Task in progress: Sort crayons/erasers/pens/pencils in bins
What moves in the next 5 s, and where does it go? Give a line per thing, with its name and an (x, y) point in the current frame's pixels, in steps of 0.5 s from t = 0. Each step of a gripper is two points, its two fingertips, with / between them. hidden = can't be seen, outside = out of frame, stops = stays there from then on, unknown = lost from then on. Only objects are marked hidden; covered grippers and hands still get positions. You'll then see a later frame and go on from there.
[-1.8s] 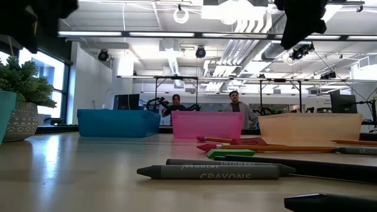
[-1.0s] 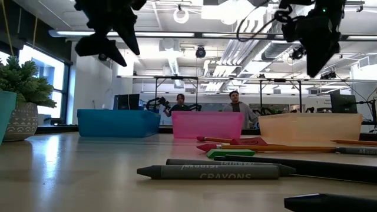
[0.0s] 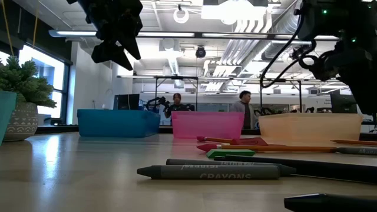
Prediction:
orange pencil with pink eraser cap: (364, 143) (364, 143) (364, 143) (364, 143) (361, 142) (348, 136) (332, 120) (293, 102) (278, 80) (284, 88) (293, 109)
robot's left gripper: (133, 69)/(139, 60) (132, 69)/(139, 60) (132, 69)/(139, 60) (133, 69)/(139, 60) (132, 70)/(138, 60) (133, 62)/(136, 54) (135, 54)/(137, 48) (146, 49)/(149, 44) (150, 40)/(156, 38) (145, 43)/(151, 41) (144, 43)/(151, 42)
robot's right gripper: (369, 116)/(374, 117) (361, 129)/(366, 129) (368, 144)/(374, 143) outside (368, 144)/(368, 144) (334, 136)/(335, 136) (297, 112)/(297, 112) (273, 93)/(273, 93) (260, 67)/(260, 67) (280, 86)/(281, 86) (281, 104)/(281, 104)

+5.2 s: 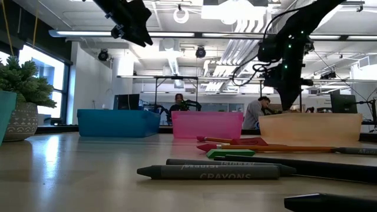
robot's left gripper: (145, 43)/(151, 41) (147, 42)/(153, 40) (146, 47)/(152, 44) (140, 53)/(145, 48) (128, 54)/(130, 48) (126, 49)/(125, 42) (127, 48)/(126, 39) (130, 46)/(129, 38) stops
robot's right gripper: (286, 111)/(286, 111) (295, 120)/(296, 120) (289, 115)/(294, 114) (278, 95)/(284, 96) (287, 77)/(296, 81) (319, 60)/(332, 65) (376, 56)/outside outside outside outside outside

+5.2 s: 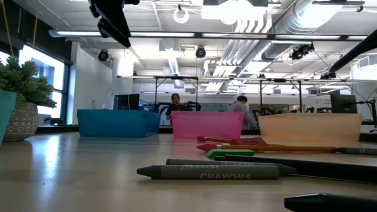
black pen: hidden hidden (361, 67) hidden hidden hidden hidden hidden hidden (175, 55) (157, 71)
robot's left gripper: (129, 46)/(129, 38) (129, 46)/(129, 38) (144, 31)/(142, 18) (175, 9)/outside outside outside outside outside outside (189, 30)/(190, 28) (163, 63)/(165, 62)
robot's right gripper: outside outside (376, 23)/outside (286, 4)/(287, 6) outside outside outside outside outside (230, 23)/(236, 33) (230, 40)/(235, 46)

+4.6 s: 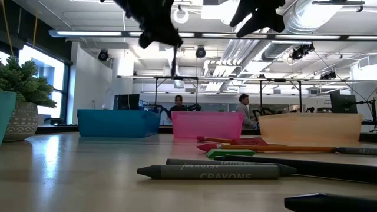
black pen: (175, 55) (151, 77) (134, 96) hidden hidden hidden hidden hidden hidden hidden hidden
robot's left gripper: (180, 44)/(181, 43) (155, 69)/(156, 68) (132, 93)/(134, 93) (128, 112)/(130, 112) (127, 115)/(130, 116) (127, 101)/(131, 101) (126, 80)/(129, 78) (119, 71)/(122, 68) (118, 62)/(120, 59) stops
robot's right gripper: (231, 29)/(237, 38) (230, 45)/(234, 49) (226, 71)/(231, 73) (226, 78)/(231, 80) (226, 78)/(231, 80) (218, 72)/(223, 75) (211, 67)/(217, 72) (218, 94)/(227, 97) (228, 122)/(237, 123) (233, 146)/(242, 144) (239, 146)/(239, 146)

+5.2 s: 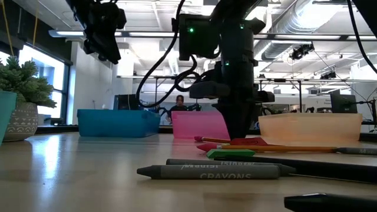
orange pencil with pink eraser cap: (239, 143) (241, 105) (252, 67) (271, 79) (284, 96) (299, 114) hidden hidden hidden hidden hidden
robot's left gripper: (117, 63)/(119, 59) (117, 63)/(120, 59) (118, 62)/(120, 59) (129, 56)/(131, 52) (150, 45)/(152, 41) (159, 54)/(162, 51) (160, 61)/(163, 59) (160, 61)/(164, 58) (164, 58)/(168, 52) (157, 55)/(159, 46) (155, 20)/(151, 2)
robot's right gripper: (240, 145)/(241, 145) (238, 103)/(238, 103) (252, 67)/(252, 67) (271, 79)/(271, 79) (282, 98)/(282, 98) (300, 115)/(300, 115) (306, 124)/(306, 124) (305, 128)/(310, 126) (294, 114)/(301, 113) (287, 100)/(295, 102) (292, 93)/(300, 97)

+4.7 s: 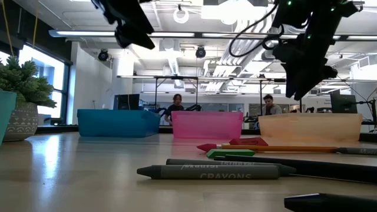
robot's left gripper: (154, 48)/(153, 36) (154, 15)/outside (158, 25)/(155, 4) (167, 67)/(170, 50) (168, 92)/(171, 74) (165, 111)/(168, 97) (162, 163)/(159, 167) (182, 155)/(187, 159) (196, 178)/(205, 191) (190, 187)/(196, 199) (177, 199)/(177, 202)
robot's right gripper: (288, 98)/(296, 100) (287, 84)/(295, 89) (276, 65)/(283, 70) (287, 73)/(294, 75) (284, 75)/(291, 77) stops

